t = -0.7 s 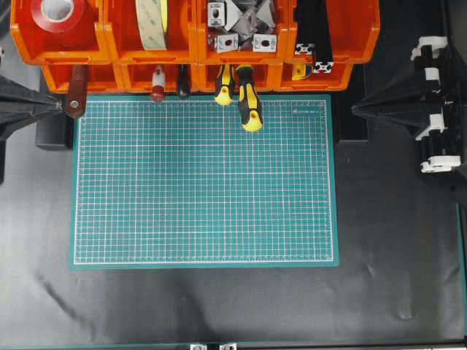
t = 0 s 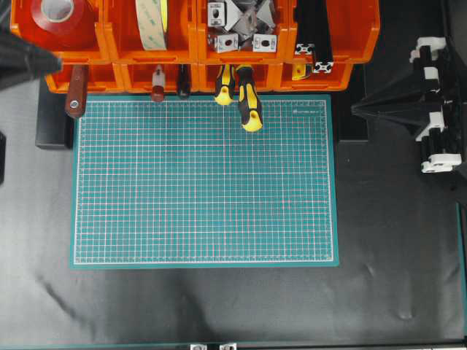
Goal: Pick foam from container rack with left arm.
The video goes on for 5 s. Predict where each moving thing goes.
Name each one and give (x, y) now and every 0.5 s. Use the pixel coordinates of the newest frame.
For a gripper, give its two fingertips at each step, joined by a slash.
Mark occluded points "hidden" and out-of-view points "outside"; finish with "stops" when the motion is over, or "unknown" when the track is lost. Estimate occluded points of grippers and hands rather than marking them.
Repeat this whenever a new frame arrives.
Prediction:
roll of black foam tape: (153, 16) (153, 16) (153, 16) (153, 16) (153, 16) (156, 14) (166, 15) (186, 91) (189, 180) (182, 186) (179, 176)
robot's left gripper: (63, 52)/(62, 57) (81, 19)/(81, 21) outside/(120, 0) outside (153, 2)/outside (159, 1)/outside outside (187, 108)/(187, 127) (182, 231)/(178, 253) (175, 225)/(170, 244) (179, 214)/(175, 233)
robot's right gripper: (362, 98)/(361, 89) (364, 96)/(363, 86) (365, 102)/(364, 93) (369, 106)/(368, 96) (370, 107)/(368, 98) (371, 110)/(369, 100) (371, 115)/(370, 105) stops

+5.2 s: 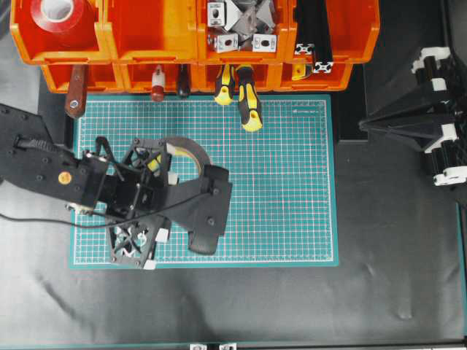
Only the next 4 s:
roll of black foam tape: (177, 170) (188, 191) stops
robot's left gripper: (175, 205)/(171, 225) (177, 179)/(165, 234) (167, 179)/(153, 240) (106, 173)/(81, 240) (30, 114)/(7, 183) (5, 80)/outside (22, 82)/(5, 150) (28, 90)/(11, 157) (32, 93)/(15, 159)
robot's right gripper: (373, 114)/(371, 104) (375, 113)/(373, 103) (376, 113)/(374, 103) (380, 111)/(378, 101) (388, 107)/(386, 97) (396, 106)/(393, 96) stops

